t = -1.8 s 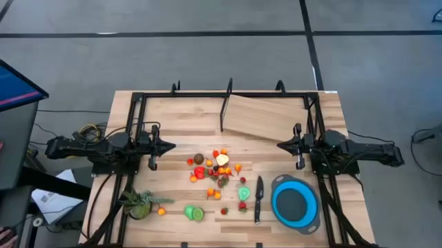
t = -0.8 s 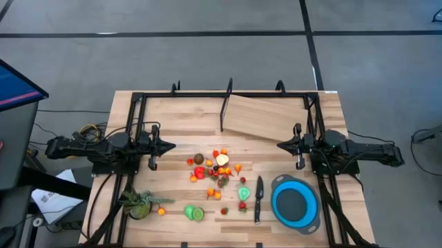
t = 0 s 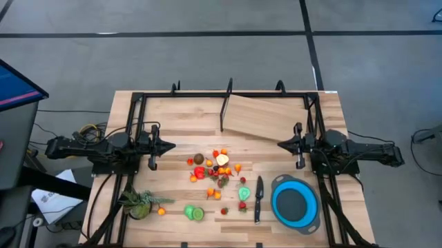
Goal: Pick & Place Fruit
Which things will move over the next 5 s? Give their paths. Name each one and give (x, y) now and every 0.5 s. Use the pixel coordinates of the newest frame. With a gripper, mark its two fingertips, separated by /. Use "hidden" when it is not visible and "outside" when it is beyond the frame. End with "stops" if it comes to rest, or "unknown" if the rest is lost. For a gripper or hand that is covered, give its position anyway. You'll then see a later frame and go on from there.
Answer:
robot's right gripper: (277, 144)/(277, 144) (281, 141)/(281, 141) (284, 147)/(284, 147) (294, 164)/(294, 164) (301, 174)/(302, 171) (303, 183)/(307, 174) (305, 184)/(309, 178) (303, 186)/(307, 178) (299, 189)/(302, 181) (299, 185)/(299, 184) (298, 186)/(299, 185)

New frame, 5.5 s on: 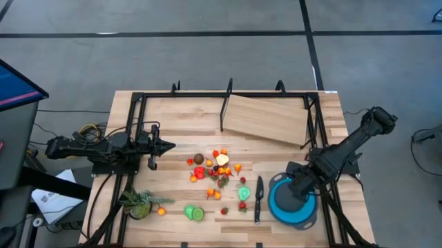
blue and gray colander: (293, 201) (287, 191) (283, 168) (280, 143) (280, 128) (281, 116) stops
robot's right gripper: (300, 180)/(300, 179) (292, 170)/(292, 170) (288, 146)/(288, 146) (287, 122)/(287, 122) (287, 109)/(287, 109) (287, 102)/(287, 102) (290, 101)/(290, 101) (288, 102)/(288, 101) (286, 103)/(287, 101) (287, 98)/(288, 95) (275, 93)/(276, 91)

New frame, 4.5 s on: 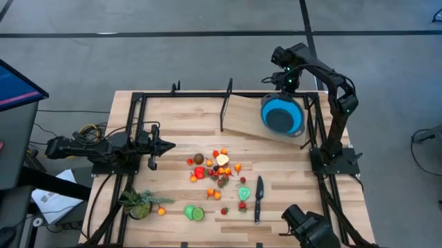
robot's right gripper: (287, 99)/(289, 96) (276, 92)/(277, 90) (271, 97)/(271, 97) (268, 113)/(268, 113) (266, 143)/(266, 143) (257, 155)/(257, 155) (248, 161)/(248, 161) (238, 160)/(238, 160) (240, 161)/(242, 158) (238, 169)/(243, 159) (235, 172)/(240, 162)

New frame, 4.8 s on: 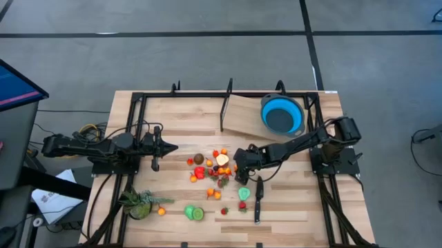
small orange pear: (238, 168) (238, 168) (238, 168) (238, 168) (240, 162) (243, 155) (245, 149) hidden hidden hidden hidden
robot's right gripper: (235, 171)/(240, 161) (235, 172)/(239, 162) (235, 172)/(240, 162) (236, 171)/(239, 163) (237, 170)/(238, 167) (237, 169)/(238, 165) (244, 151)/(245, 148) (267, 122)/(269, 119) (274, 114)/(277, 111) (273, 115)/(278, 109) (260, 116)/(262, 112)

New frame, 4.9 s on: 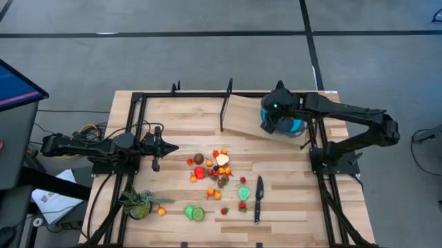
robot's right gripper: (263, 114)/(266, 109) (249, 135)/(249, 134) (244, 150)/(245, 149) (246, 168)/(246, 167) (241, 182)/(241, 172) (248, 193)/(244, 180) (252, 195)/(245, 184) (247, 197)/(240, 187) stops

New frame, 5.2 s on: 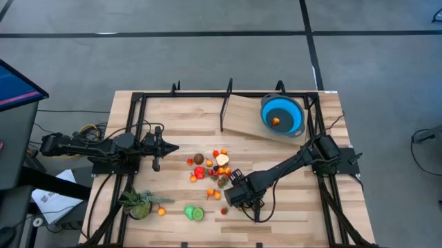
robot's right gripper: (245, 197)/(238, 187) (244, 196)/(238, 188) (244, 195)/(239, 187) (244, 195)/(238, 186) (243, 191)/(237, 182) (245, 190)/(240, 181) (242, 191)/(238, 183) (239, 190)/(238, 187) (237, 185)/(236, 182) (251, 143)/(251, 140) (270, 112)/(271, 110)

